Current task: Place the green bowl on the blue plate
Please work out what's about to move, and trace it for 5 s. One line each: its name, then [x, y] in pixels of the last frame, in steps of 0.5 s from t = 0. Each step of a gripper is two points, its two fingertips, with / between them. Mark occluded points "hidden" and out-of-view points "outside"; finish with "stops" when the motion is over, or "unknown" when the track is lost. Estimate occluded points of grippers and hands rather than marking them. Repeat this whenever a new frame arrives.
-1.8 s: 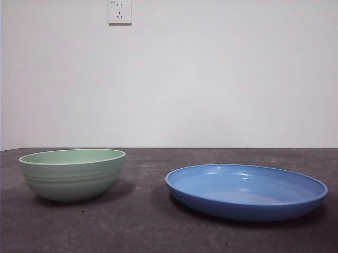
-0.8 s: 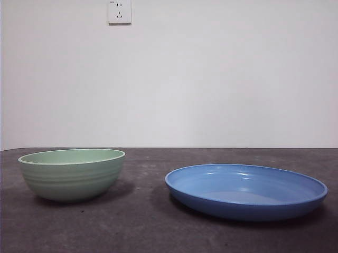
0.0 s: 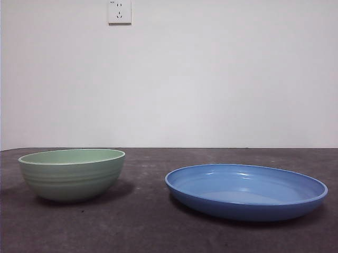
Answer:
left gripper: outside outside outside outside outside [0, 22]/[31, 5] [0, 86]/[42, 68] [1, 146]/[52, 127] [13, 181]/[61, 161] [36, 176]/[45, 172] [40, 176]/[47, 173]

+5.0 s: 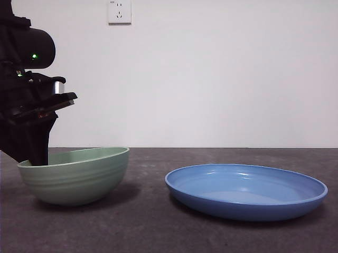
green bowl: [73, 177] [127, 135] [182, 110] [228, 149] [237, 171] stops
left gripper: [38, 178]/[45, 175] [90, 135]/[96, 132] [143, 108]/[149, 106] [184, 141]/[191, 140] [190, 160]/[201, 158] [176, 135]/[209, 129] outside outside outside outside outside

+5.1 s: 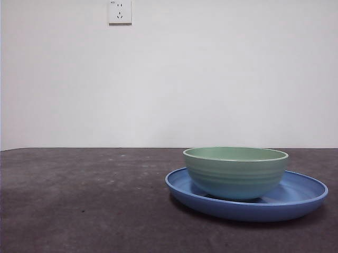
green bowl: [236, 172] [236, 172] [236, 172] [236, 172] [235, 172] [233, 172] [215, 151] [160, 141] [148, 167] [149, 171] [149, 171]
blue plate: [246, 192] [246, 192] [246, 192] [246, 192] [246, 192] [244, 192] [228, 168] [166, 160] [154, 187] [155, 190] [155, 190]
right gripper: outside [290, 43]/[337, 69] [310, 113]/[337, 137] [305, 159]/[334, 173] [297, 174]/[316, 183] [298, 192]/[303, 193] [279, 161]/[284, 162] [223, 157]/[228, 159] [212, 178]/[222, 182] [209, 134]/[241, 153] [219, 33]/[270, 67]

